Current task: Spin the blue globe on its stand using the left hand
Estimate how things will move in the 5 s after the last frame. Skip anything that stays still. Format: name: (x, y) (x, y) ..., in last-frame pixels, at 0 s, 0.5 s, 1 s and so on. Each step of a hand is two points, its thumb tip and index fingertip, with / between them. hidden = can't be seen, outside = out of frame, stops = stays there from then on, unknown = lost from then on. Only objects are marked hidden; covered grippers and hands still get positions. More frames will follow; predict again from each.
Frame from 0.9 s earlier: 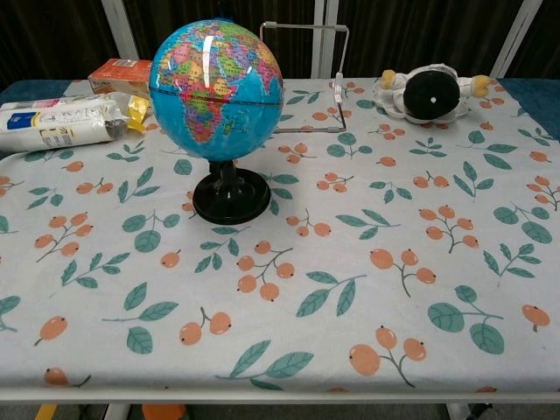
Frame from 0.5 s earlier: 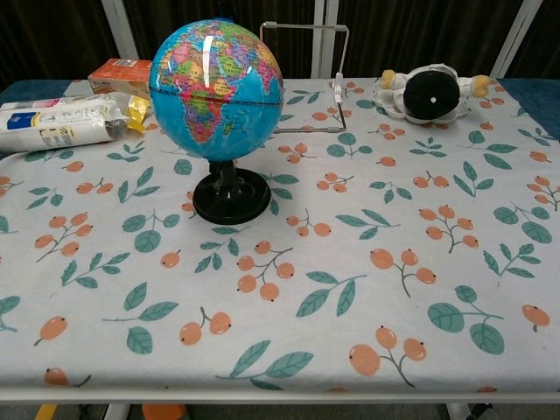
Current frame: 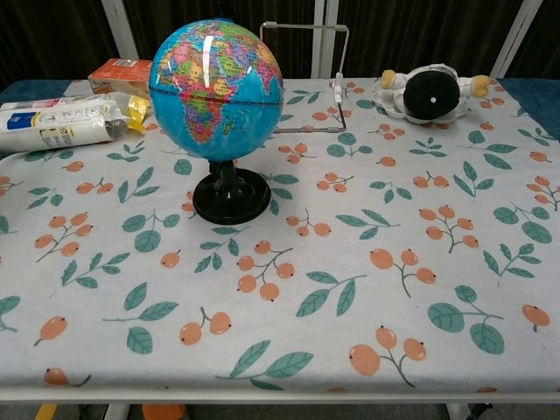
left robot hand: outside (51, 133)/(92, 0) (110, 149)/(182, 8) (143, 167)/(227, 31) (139, 175)/(220, 44) (98, 172)/(170, 44) (79, 152)/(143, 14) (127, 165)/(200, 22) (137, 179)/(212, 44) (112, 173)/(181, 40) (103, 161)/(168, 27)

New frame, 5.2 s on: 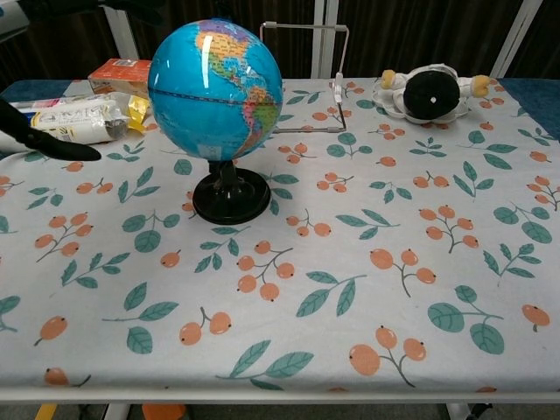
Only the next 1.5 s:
blue globe on black stand: (219, 110) (220, 110) (214, 108) (181, 110)
left robot hand: (100, 157)/(163, 22) (147, 163)/(215, 30) (137, 162)/(200, 33) (56, 153)/(101, 54)

